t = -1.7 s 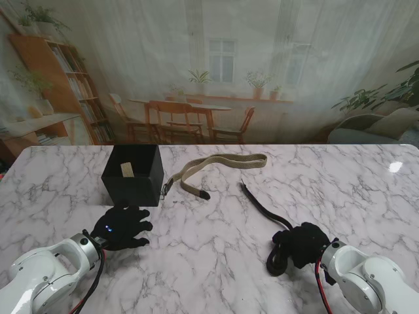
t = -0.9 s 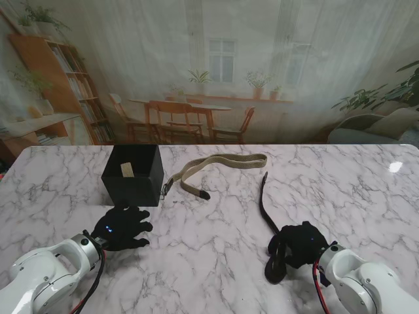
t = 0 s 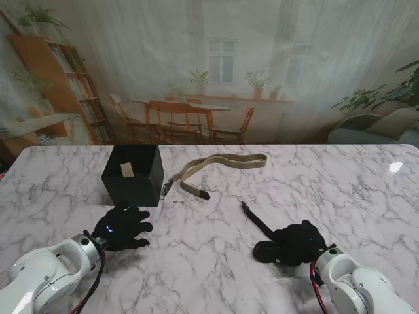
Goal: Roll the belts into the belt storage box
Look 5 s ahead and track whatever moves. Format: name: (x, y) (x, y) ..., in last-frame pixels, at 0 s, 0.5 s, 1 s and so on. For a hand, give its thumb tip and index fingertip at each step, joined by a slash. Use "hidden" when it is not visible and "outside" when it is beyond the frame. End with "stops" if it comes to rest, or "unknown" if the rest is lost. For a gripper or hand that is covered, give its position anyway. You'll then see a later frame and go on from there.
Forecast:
black leather belt: (268, 241) (271, 241) (275, 241) (276, 241) (275, 242) (263, 247) (250, 254) (245, 257) (242, 258) stops
left hand: (149, 243)/(152, 229) (148, 243)/(152, 229) (149, 244)/(152, 230) (152, 245)/(156, 231) (159, 246)/(164, 230) (183, 242)/(194, 221) (203, 237)/(218, 217) (213, 236)/(230, 219) (219, 237)/(234, 224) (222, 239)/(232, 233) (219, 242)/(225, 235)
right hand: (276, 260)/(272, 238) (273, 256)/(264, 234) (271, 252)/(258, 231) (272, 252)/(261, 231) (271, 254)/(263, 232) (262, 261)/(258, 239) (252, 268)/(248, 246) (248, 272)/(244, 250) stops

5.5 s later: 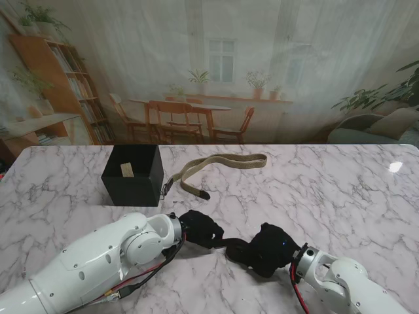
black leather belt: (241, 253) (244, 252) (247, 251) (247, 250) (247, 250) (247, 250) (248, 251) (250, 251) (252, 251) (253, 249) (254, 247)
left hand: (215, 247)/(220, 240) (217, 259)/(223, 252) (227, 268)/(229, 256) (229, 267)/(232, 256) (231, 266)/(235, 256) (232, 265)/(237, 257) (232, 266)/(238, 258) (232, 266)/(237, 259) (233, 265)/(237, 259) stops
right hand: (250, 267)/(247, 246) (250, 264)/(247, 243) (250, 264)/(247, 242) (250, 266)/(249, 240) (250, 269)/(250, 238) (251, 269)/(251, 237) (253, 267)/(251, 235) (253, 264)/(252, 231) (252, 265)/(254, 229) (245, 265)/(253, 229) (240, 263)/(252, 227)

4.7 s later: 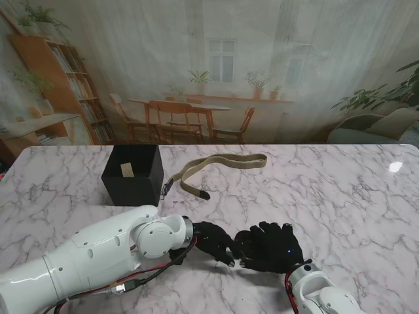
black leather belt: (253, 247) (254, 247) (255, 247) (257, 247) (259, 247) (261, 246) (263, 245) (261, 241) (253, 235) (239, 231) (231, 229)
left hand: (233, 265)/(238, 256) (234, 265)/(239, 256) (233, 265)/(238, 255) (228, 264)/(233, 254) (217, 262)/(221, 251) (212, 261)/(217, 250) (211, 261)/(216, 249) (209, 255)/(215, 234) (208, 248)/(216, 217) (214, 243)/(222, 206) (221, 241)/(227, 204)
right hand: (241, 264)/(252, 228) (239, 262)/(253, 226) (241, 263)/(251, 226) (249, 262)/(254, 222) (256, 261)/(255, 219) (258, 258)/(256, 219) (259, 257)/(259, 222) (254, 249)/(259, 217) (247, 242)/(251, 210) (237, 239)/(235, 203) (231, 235)/(224, 196)

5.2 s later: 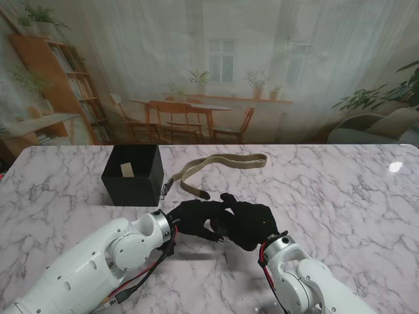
black leather belt: (231, 229) (230, 228) (228, 231) (221, 230) (192, 200) (153, 154) (123, 145) (116, 146) (125, 155) (129, 162) (130, 166)
left hand: (223, 240)/(228, 206) (223, 239)/(229, 218) (219, 238)/(223, 220) (212, 237)/(215, 217) (182, 209)/(186, 183) (143, 165)/(144, 138) (115, 154)/(116, 128) (108, 155)/(110, 130) (119, 162)/(119, 139) (126, 172)/(126, 146) (132, 172)/(134, 141)
right hand: (230, 235)/(222, 195) (228, 235)/(219, 195) (228, 230)/(220, 194) (233, 215)/(239, 184) (259, 199)/(267, 176) (260, 200)/(268, 180) (264, 202)/(272, 182) (267, 202)/(275, 183) stops

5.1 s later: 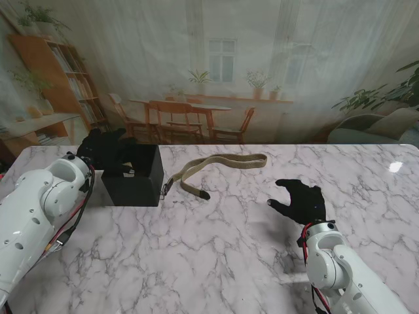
left hand: (133, 172)/(136, 140) (136, 163)/(134, 139) (161, 187)/(164, 167) (188, 208)/(198, 186) (202, 210)/(212, 190) (204, 209)/(213, 191) (202, 209)/(210, 193) (203, 215)/(211, 197) (199, 204)/(209, 200) (197, 206)/(206, 196) (195, 206)/(200, 199)

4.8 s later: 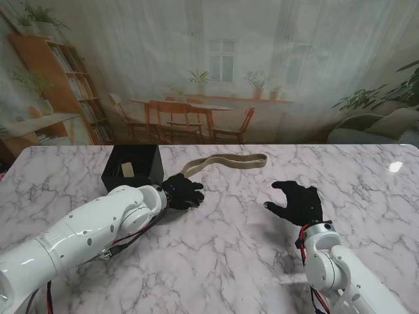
khaki canvas belt: (212, 171) (212, 172) (212, 175) (208, 184) (202, 192) (200, 196) (200, 200) (200, 206) (198, 217) (197, 221) (197, 221)
left hand: (197, 205)/(202, 199) (191, 207)/(196, 199) (194, 220)/(200, 213) (179, 245)/(186, 239) (162, 263)/(169, 257) (159, 274)/(165, 268) (157, 275)/(164, 270) (148, 268)/(154, 262) (129, 262)/(137, 252) (122, 260)/(134, 242) (143, 251)/(160, 225)
right hand: (264, 205)/(272, 185) (264, 205)/(272, 185) (265, 204)/(272, 185) (265, 205)/(272, 185) (259, 208)/(254, 187) (246, 208)/(235, 189) (243, 208)/(236, 194) (247, 214)/(245, 205) (247, 237)/(247, 227) (240, 248)/(238, 232) (241, 233)/(234, 210)

